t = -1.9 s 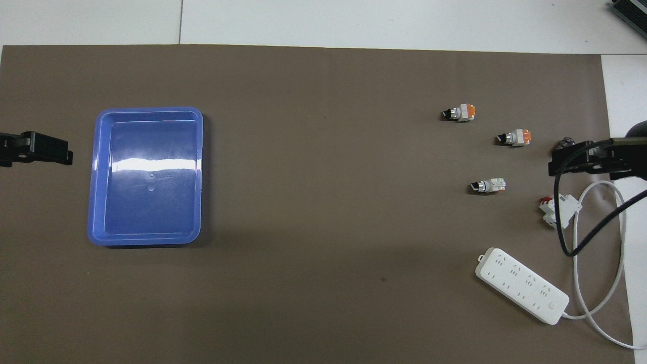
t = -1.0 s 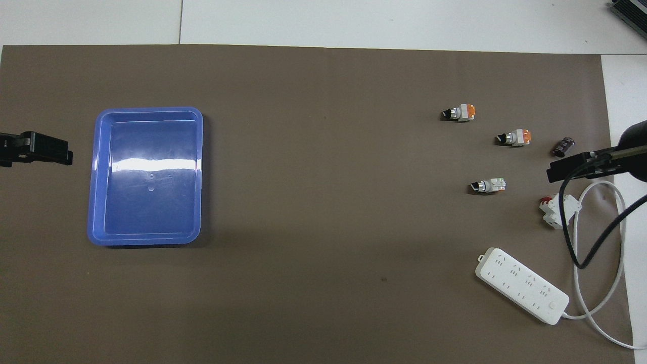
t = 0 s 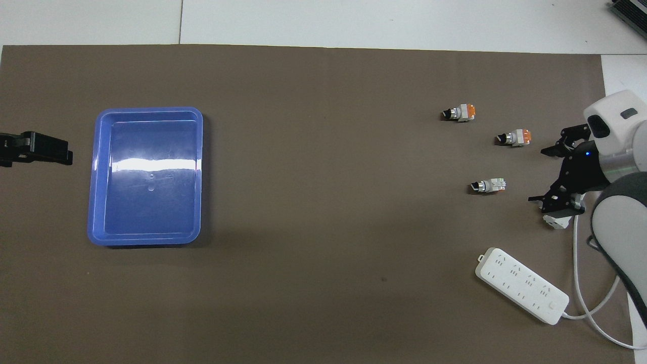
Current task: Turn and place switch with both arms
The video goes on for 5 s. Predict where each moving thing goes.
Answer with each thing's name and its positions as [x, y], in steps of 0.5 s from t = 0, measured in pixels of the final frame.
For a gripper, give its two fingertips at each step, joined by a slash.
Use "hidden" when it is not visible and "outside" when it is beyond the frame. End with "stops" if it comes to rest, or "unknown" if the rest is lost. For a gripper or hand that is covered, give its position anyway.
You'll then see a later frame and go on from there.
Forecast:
switch with green back: [489, 186] [489, 186] [489, 186] [489, 186] [489, 186] [489, 186] [489, 186] [489, 186] [490, 187] [485, 184] [447, 172]
robot's right gripper: [551, 156]/[536, 199] [519, 156]/[520, 199] [507, 158]/[515, 194] [498, 157]/[506, 189] [492, 170]/[501, 201] [488, 175]/[496, 204] [487, 175]/[494, 203] [488, 177]/[494, 203] [490, 180]/[493, 196] [489, 180]/[491, 192] [455, 165]/[457, 179]

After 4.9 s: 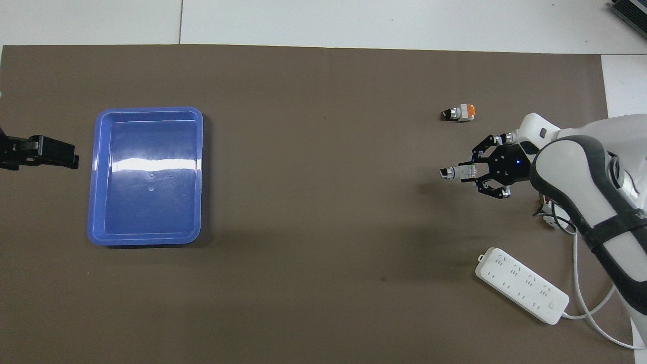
switch with green back: [459, 172] [412, 171] [367, 174] [330, 175] [308, 177] [302, 180] stops
robot's left gripper: [72, 161]/[14, 163] [93, 168]/[38, 168] [156, 179]/[114, 184] [210, 175]/[179, 191] [252, 162]/[234, 185] [270, 167]/[261, 182] [290, 168]/[281, 183] [289, 170]/[282, 181] [288, 171]/[282, 181] [285, 171]/[279, 182] [280, 170]/[275, 180]
robot's right gripper: [467, 168]/[470, 182] [418, 161]/[420, 176] [376, 163]/[377, 181] [332, 166]/[333, 185] [310, 169]/[310, 188] stops

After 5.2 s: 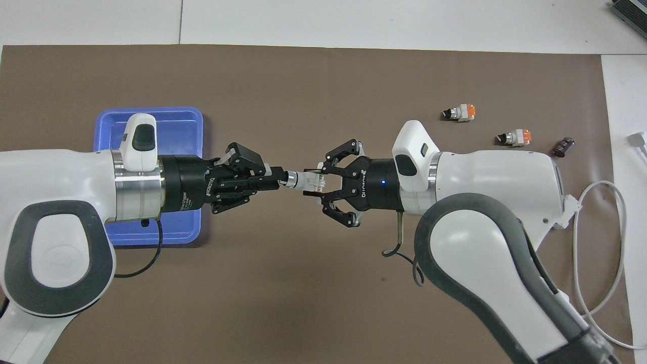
switch with green back: [302, 181] [302, 181] [303, 181] [304, 179] [304, 179] [304, 179] [303, 176] [303, 171] [302, 171] [300, 166] [296, 160]
robot's left gripper: [282, 171]/[276, 181] [286, 173]/[281, 182] [286, 174]/[282, 180] [285, 173]/[283, 177] [285, 173]/[283, 177] [285, 173]/[284, 178] [284, 170]/[283, 175] [283, 164]/[283, 170] [282, 163]/[283, 169] [281, 162]/[282, 168] [277, 156]/[278, 161]
robot's right gripper: [307, 173]/[306, 191] [307, 173]/[306, 192] [307, 173]/[306, 191] [308, 171]/[307, 190] [308, 171]/[307, 189] [309, 171]/[307, 190] [308, 169]/[306, 188] [310, 163]/[308, 182] [309, 163]/[307, 181] [309, 162]/[307, 180] [310, 157]/[307, 186]

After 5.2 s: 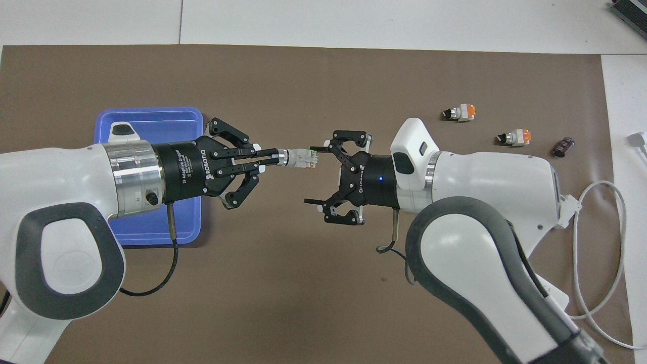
switch with green back: [295, 158] [276, 154] [249, 156] [184, 179] [133, 197] [125, 205] [134, 208] stops
robot's left gripper: [273, 152]/[274, 157] [259, 147]/[260, 152] [235, 148]/[235, 153] [169, 173]/[166, 177] [111, 185]/[107, 188] [113, 202]/[109, 203] [122, 203]/[115, 204] [114, 181]/[93, 184] [97, 179]/[74, 182] [77, 195]/[46, 198] [78, 189]/[20, 191]
robot's right gripper: [312, 153]/[307, 195] [318, 151]/[313, 201] [343, 147]/[342, 195] [388, 132]/[383, 181] [452, 123]/[428, 167] [497, 118]/[452, 140] [519, 139]/[469, 140] [546, 156]/[494, 153] [554, 169]/[502, 167] stops

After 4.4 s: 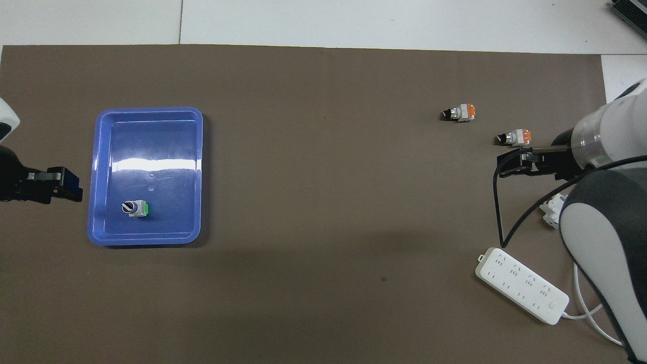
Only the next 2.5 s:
robot's left gripper: [77, 194]/[46, 196] [78, 192]/[24, 194] [78, 173]/[18, 175] stops
robot's right gripper: [555, 174]/[503, 171] [556, 173]/[504, 170] [557, 169]/[505, 166] [571, 167]/[519, 162] stops

